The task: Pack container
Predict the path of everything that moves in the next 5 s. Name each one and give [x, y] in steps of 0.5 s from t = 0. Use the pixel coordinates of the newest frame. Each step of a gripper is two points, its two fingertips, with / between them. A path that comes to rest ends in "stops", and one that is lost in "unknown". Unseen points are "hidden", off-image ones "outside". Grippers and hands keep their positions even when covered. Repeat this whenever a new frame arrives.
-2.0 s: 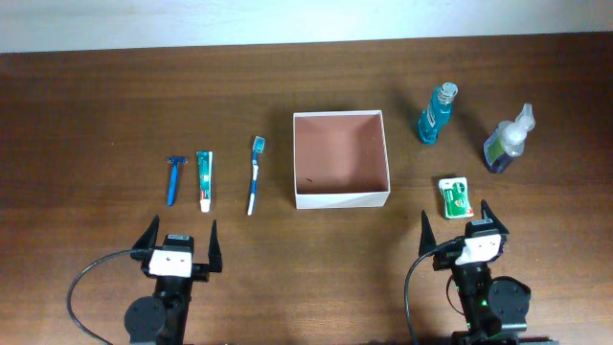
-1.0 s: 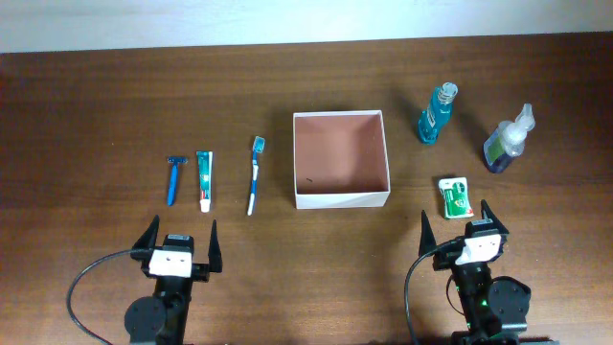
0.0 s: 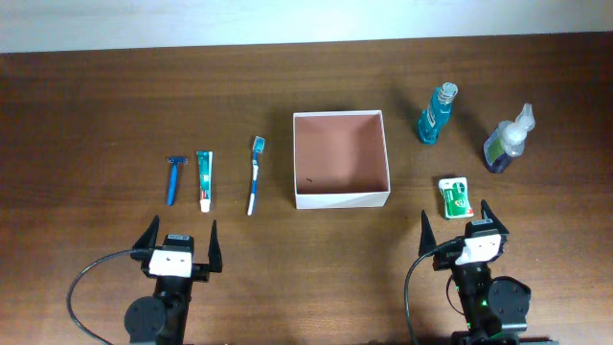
robot's left gripper: [159, 218]/[211, 221] [159, 217]/[211, 221] [159, 210]/[213, 216] [171, 203]/[223, 216] [193, 131]/[237, 135] [223, 161]/[261, 159] [225, 188]/[267, 183] [221, 180]/[264, 176] stops

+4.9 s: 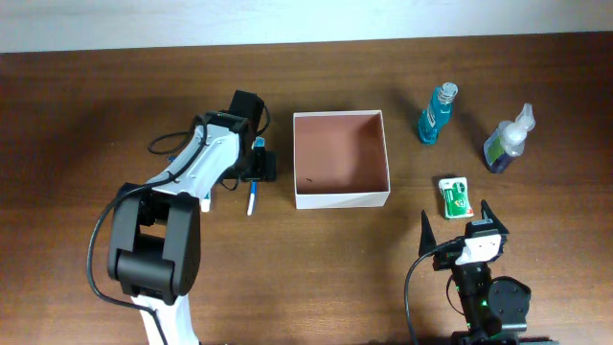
blue and white toothbrush: [255, 174] [255, 174] [255, 174] [255, 174] [255, 174] [254, 173] [259, 153] [285, 100] [321, 127] [328, 141] [327, 148]
robot's left gripper: [224, 178]/[266, 176] [230, 182]/[270, 180] [234, 175]/[275, 173] [233, 180]/[273, 178] [239, 185]/[264, 184] [251, 185]/[252, 185] [252, 166]/[253, 166] [297, 103]/[298, 103] [327, 134]/[327, 134] [326, 149]/[326, 149] [325, 157]/[325, 158]

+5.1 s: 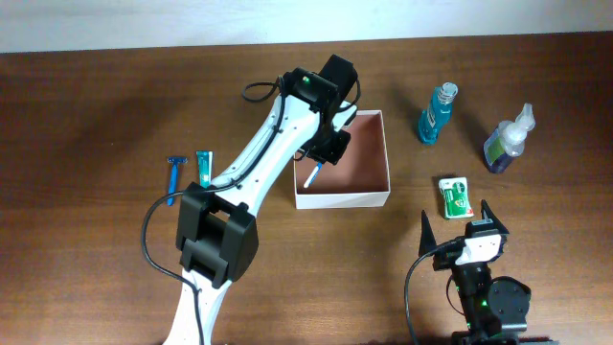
blue and white toothbrush: [327, 149] [326, 158] [327, 163] stops
robot's left gripper: [324, 158]/[325, 158] [323, 166]/[323, 166] [321, 175]/[323, 176] [316, 173]/[328, 178] [327, 135]/[344, 141] [267, 108]/[289, 111] [208, 121]/[231, 120] [200, 169]/[222, 166] [195, 187]/[216, 183] stops

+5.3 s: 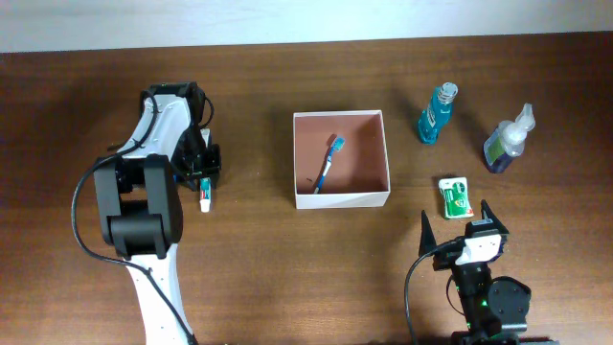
teal toothpaste tube: [205, 180] [204, 180] [202, 172] [242, 118] [316, 124] [316, 133] [315, 149] [318, 158] [320, 166] [322, 172] [322, 172]
robot's left gripper: [198, 189]/[215, 187] [203, 191]/[211, 190] [203, 183]/[206, 182] [252, 127]/[255, 127] [314, 130]/[317, 131] [314, 140]/[318, 141] [314, 154]/[319, 155] [312, 161]/[318, 163] [312, 165]/[318, 167] [315, 142]/[329, 146] [246, 91]/[278, 96]

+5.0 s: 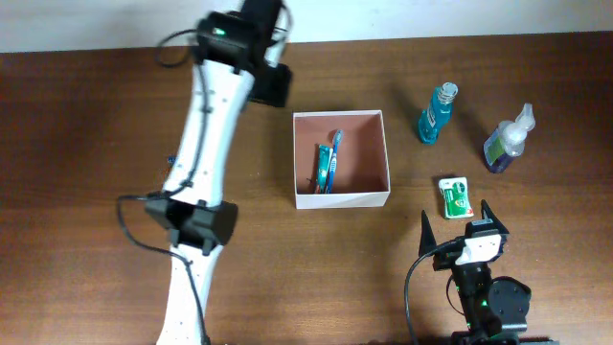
blue razor: [174, 178] hidden [174, 178] [174, 178] [174, 178] [174, 178] [174, 178] [176, 178] [179, 180] [199, 144] [278, 120]
robot's left gripper: [246, 91]/[278, 96] [141, 125]/[182, 121] [138, 181]/[175, 174] [146, 184]/[181, 180] [149, 177]/[182, 173] [152, 172]/[183, 168] [163, 173]/[193, 171] [165, 180]/[194, 178] [180, 181]/[184, 181] [185, 154]/[187, 154] [298, 107]/[300, 108]

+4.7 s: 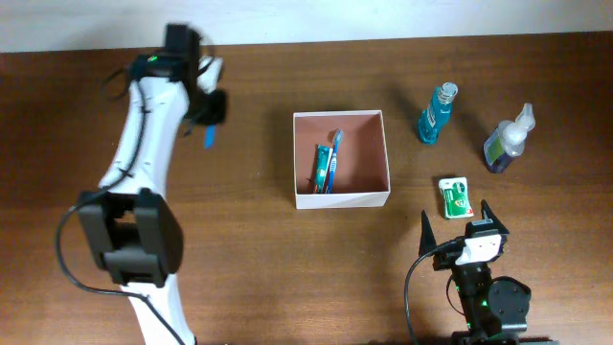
blue razor: [213, 119] [321, 121] [321, 143] [315, 150] [310, 152] stops
robot's left gripper: [218, 115]/[220, 115] [320, 119]/[322, 120] [320, 142]/[321, 143] [312, 143]/[317, 145] [306, 135]/[326, 142] [294, 70]/[337, 84] [169, 66]/[218, 67] [133, 71]/[182, 67] stops
robot's right gripper: [425, 212]/[475, 204] [425, 212]/[475, 204] [425, 212]/[475, 204] [425, 212]/[475, 204] [425, 212]/[475, 204] [425, 212]/[475, 204] [425, 212]/[475, 204] [425, 212]/[475, 204] [425, 212]/[475, 204] [440, 198]/[499, 190] [478, 161]/[551, 157]

